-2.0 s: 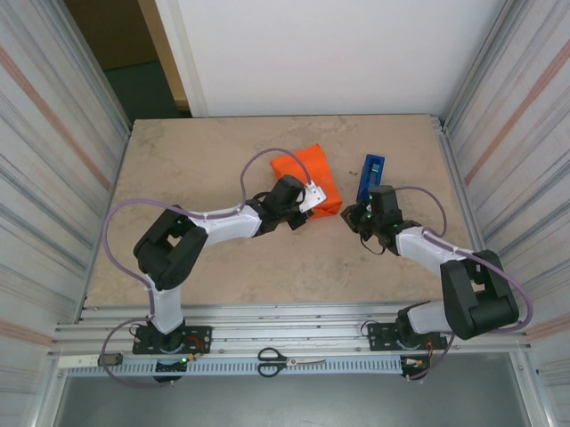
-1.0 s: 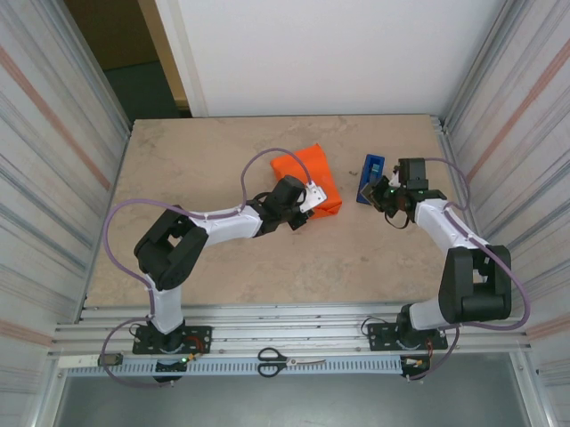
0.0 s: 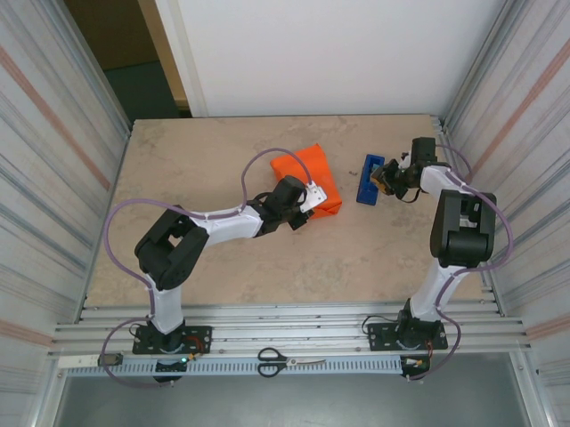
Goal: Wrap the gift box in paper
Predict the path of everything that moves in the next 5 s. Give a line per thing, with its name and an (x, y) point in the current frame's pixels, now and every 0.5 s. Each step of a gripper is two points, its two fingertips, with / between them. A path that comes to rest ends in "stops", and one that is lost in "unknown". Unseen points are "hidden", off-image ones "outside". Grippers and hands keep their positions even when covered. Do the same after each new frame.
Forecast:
robot's right gripper: (372, 178)/(376, 183) (371, 179)/(373, 181) (372, 179)/(373, 180) (372, 178)/(373, 178) (368, 195)/(368, 195) (367, 202)/(368, 203) (366, 205)/(366, 205) (368, 202)/(368, 203) (371, 203)/(371, 204) (371, 212)/(371, 212) (342, 206)/(342, 206)

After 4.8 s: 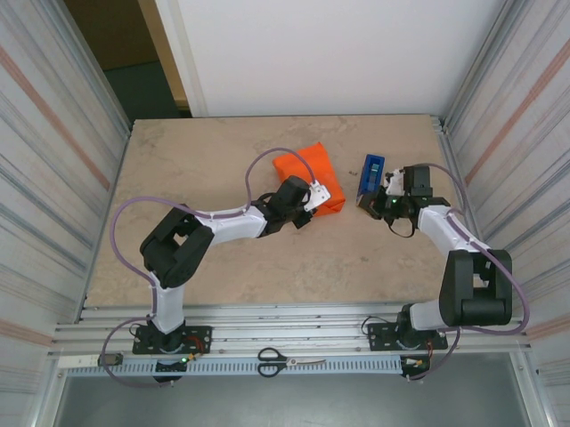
robot's right gripper: (357, 204)/(357, 204) (326, 207)/(326, 207) (323, 206)/(324, 206) (323, 205)/(324, 206) (320, 199)/(325, 205) (318, 196)/(327, 207) (321, 193)/(329, 203) (323, 198)/(330, 205) (321, 195)/(323, 198) stops

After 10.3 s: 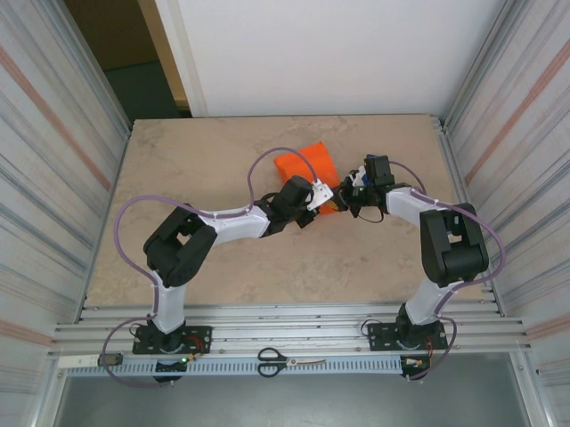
robot's right gripper: (323, 199)/(324, 199) (327, 199)/(328, 200) (324, 185)/(324, 186) (322, 199)/(323, 199) (325, 207)/(326, 207) (323, 204)/(323, 205) (319, 199)/(323, 205) (318, 194)/(325, 205) (318, 193)/(330, 210) (331, 202)/(331, 203) (323, 206)/(323, 207)

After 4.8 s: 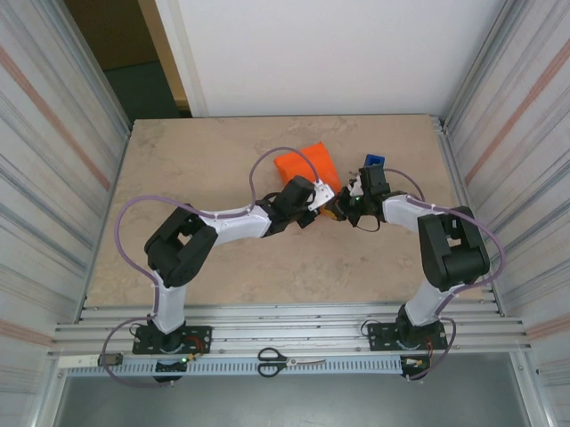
robot's left gripper: (313, 206)/(314, 209) (313, 206)/(314, 208) (314, 206)/(315, 208) (314, 205)/(315, 207) (314, 202)/(317, 205) (308, 201)/(315, 213) (297, 198)/(310, 213) (269, 169)/(291, 178) (262, 192)/(278, 181) (272, 181)/(284, 171) (278, 181)/(290, 172)
robot's right gripper: (323, 209)/(324, 209) (321, 204)/(321, 204) (328, 206)/(328, 207) (321, 205)/(321, 205) (341, 208)/(344, 211) (338, 189)/(351, 200) (330, 182)/(345, 195) (321, 174)/(339, 188) (311, 181)/(326, 193) (312, 171)/(329, 184) (309, 167)/(324, 180)

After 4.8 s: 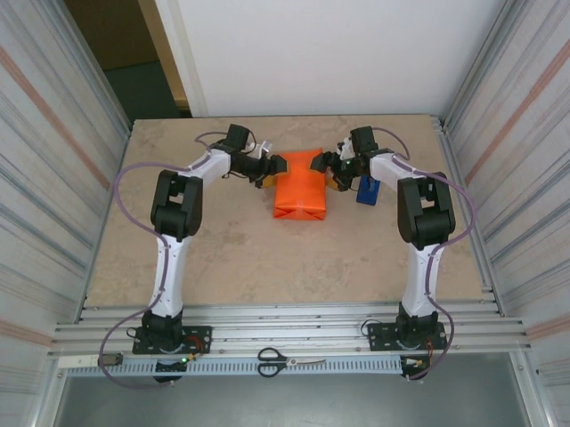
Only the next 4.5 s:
gift box in orange wrapping paper: (300, 184) (300, 183) (299, 182) (297, 184) (295, 191) (292, 201) (292, 210) stops
robot's left gripper: (278, 181)/(289, 173) (276, 181)/(291, 170) (277, 176)/(289, 167) (275, 177)/(287, 168) (271, 180)/(285, 172) (266, 196)/(281, 189) (264, 212)/(280, 206) (261, 211)/(279, 208) (260, 207)/(281, 207) (260, 205)/(280, 206)
robot's right gripper: (310, 170)/(324, 182) (308, 165)/(324, 179) (309, 162)/(322, 174) (307, 163)/(320, 174) (305, 171)/(320, 181) (300, 185)/(317, 194) (300, 202)/(318, 209) (298, 209)/(321, 210) (298, 206)/(324, 206) (295, 215)/(320, 206)

